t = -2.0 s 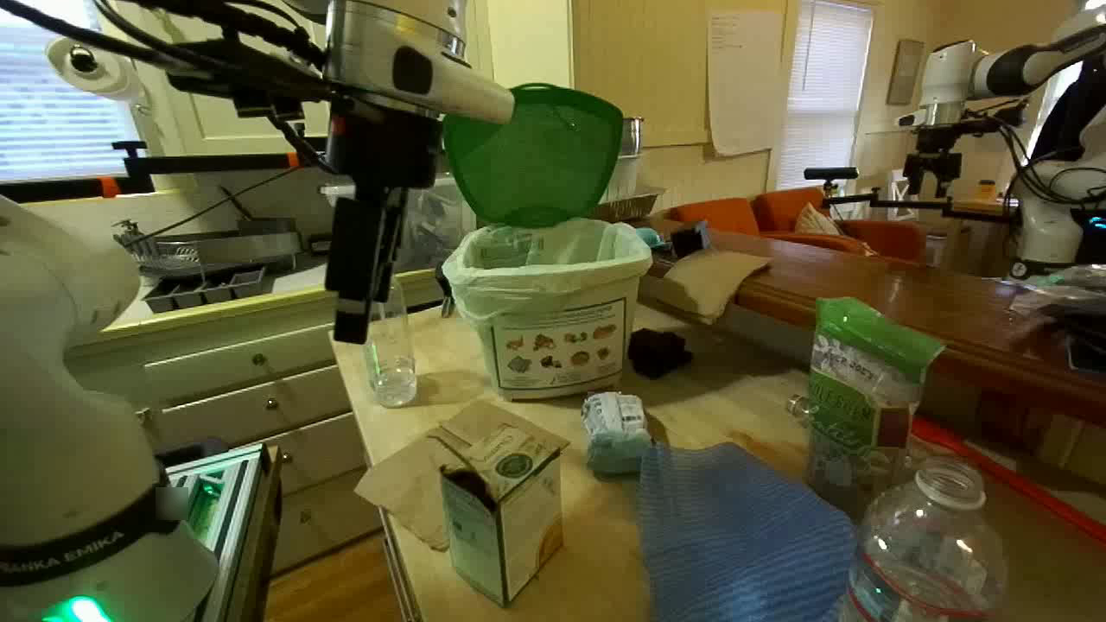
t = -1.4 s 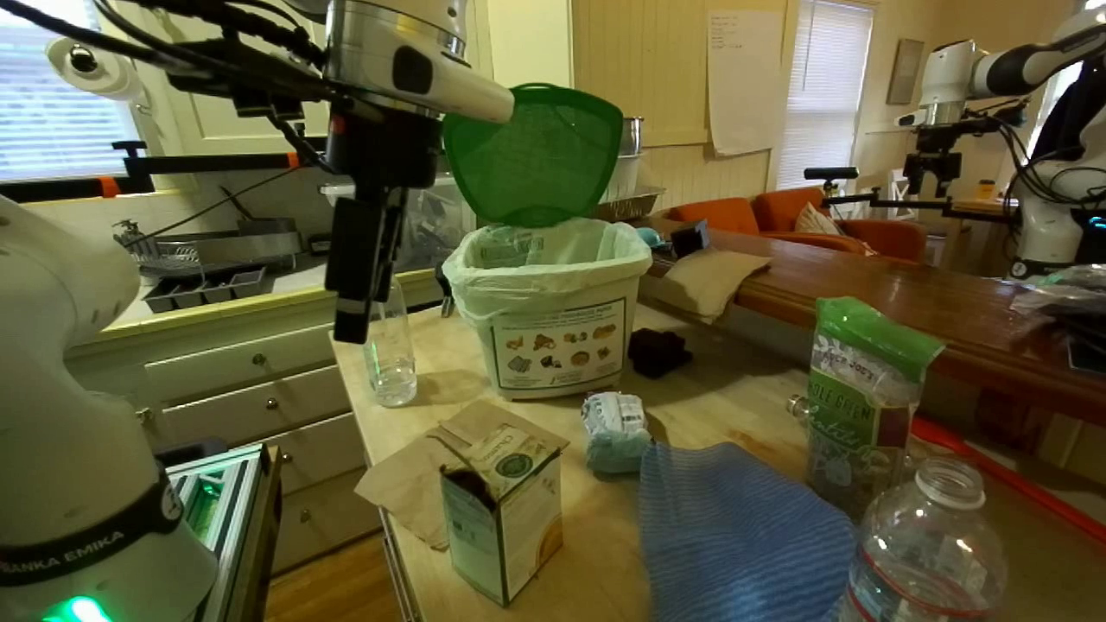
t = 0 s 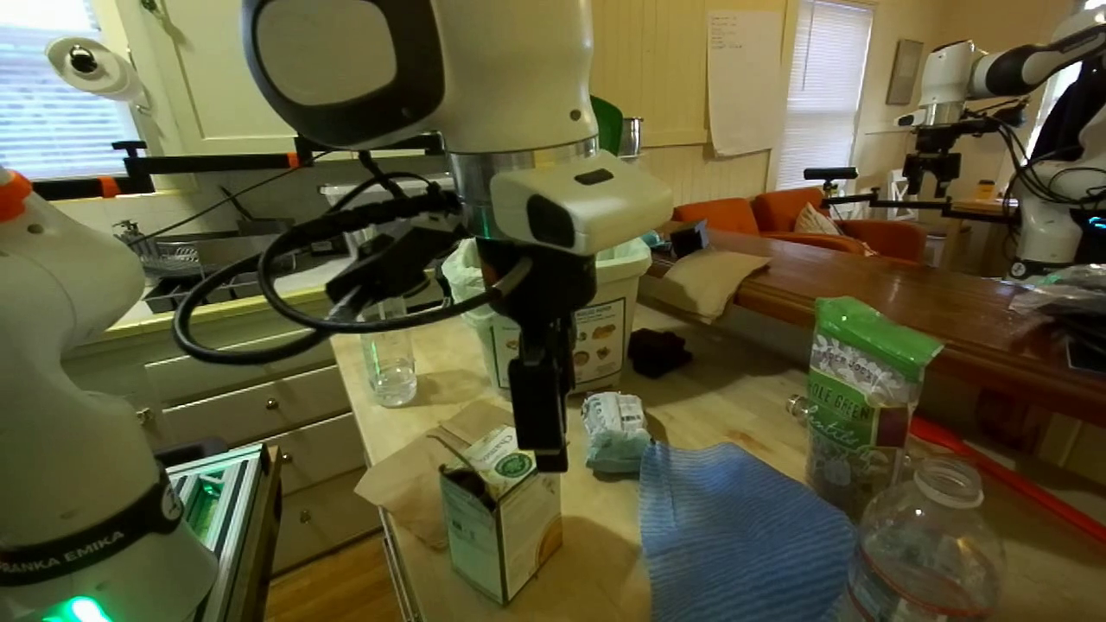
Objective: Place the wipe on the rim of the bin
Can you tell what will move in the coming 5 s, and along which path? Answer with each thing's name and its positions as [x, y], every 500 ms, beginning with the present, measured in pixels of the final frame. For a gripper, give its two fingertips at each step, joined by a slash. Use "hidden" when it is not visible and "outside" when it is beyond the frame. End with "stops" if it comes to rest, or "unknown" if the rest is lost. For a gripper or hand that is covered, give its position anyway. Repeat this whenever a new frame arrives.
blue striped wipe: [743, 543] [743, 543] [743, 543] [743, 543] [743, 543] [743, 543] [748, 545] [753, 549] [762, 545] [785, 506] [777, 457]
gripper: [554, 468]/[562, 393] [563, 460]/[568, 389] [603, 501]/[602, 422] [629, 590]/[622, 485] [673, 620]/[654, 507] outside/[676, 530] outside/[684, 554] [700, 611]/[694, 589] [706, 568]/[705, 566] [720, 479]/[719, 477] [726, 393]/[725, 392]

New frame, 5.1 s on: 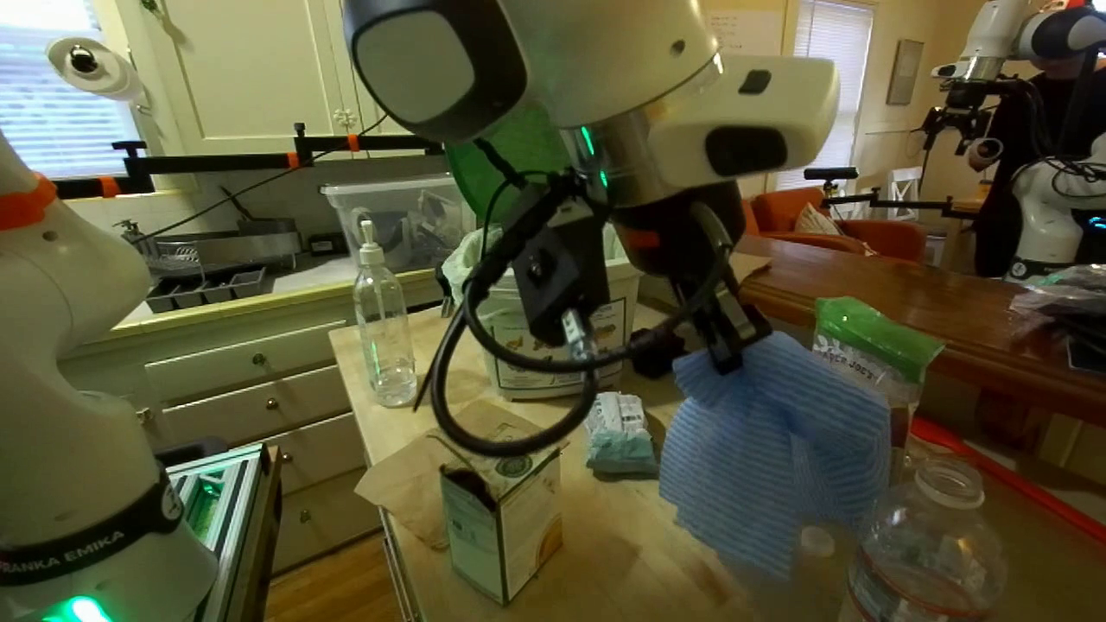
blue striped wipe: [772, 444] [748, 340] [679, 269] [630, 232] [584, 200] [566, 206] [557, 226] [564, 246] [572, 253] stops
gripper: [728, 368]/[727, 367] [710, 269]/[709, 269] [653, 199]/[652, 199] [601, 153]/[600, 152] [562, 128]/[561, 127] [539, 129]/[538, 129] [535, 160]/[534, 159] [545, 214]/[544, 214] [548, 249]/[546, 248] [548, 271]/[547, 270] [564, 277]/[564, 276]

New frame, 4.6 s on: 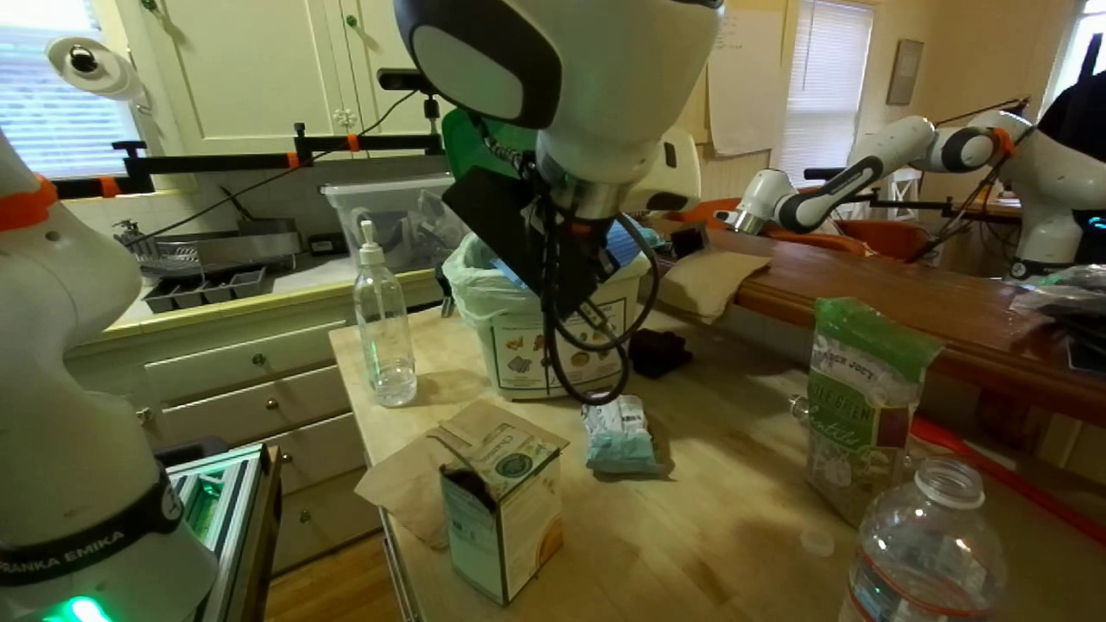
blue striped wipe: [577, 256] [580, 254] [585, 253] [582, 251] [577, 249] [569, 252] [562, 259] [558, 279] stops
gripper: [553, 272]/[552, 272] [564, 279]/[564, 278] [555, 280]/[555, 279] [543, 281]/[543, 279] [537, 267]/[537, 266] [525, 274]/[525, 273] [518, 289]/[518, 284] [518, 304]/[518, 264] [529, 305]/[527, 246] [544, 293]/[537, 234] [546, 286]/[536, 229]

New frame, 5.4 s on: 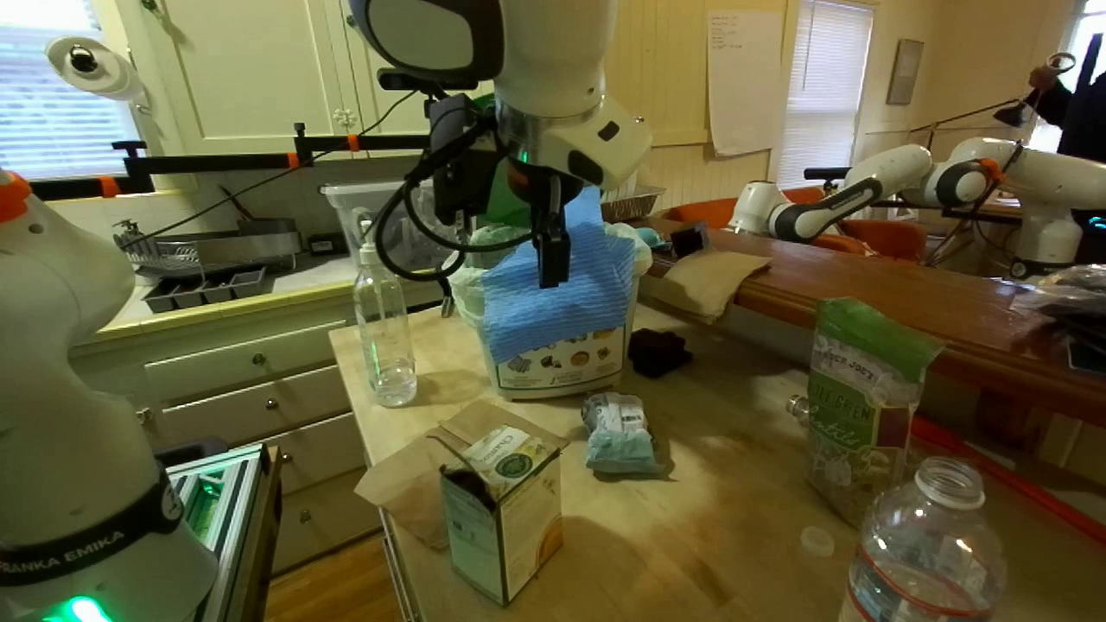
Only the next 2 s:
gripper: [547, 287]/[536, 231] [562, 278]/[547, 226] [575, 253]/[558, 204] [577, 221]/[556, 177] [575, 204]/[551, 163]

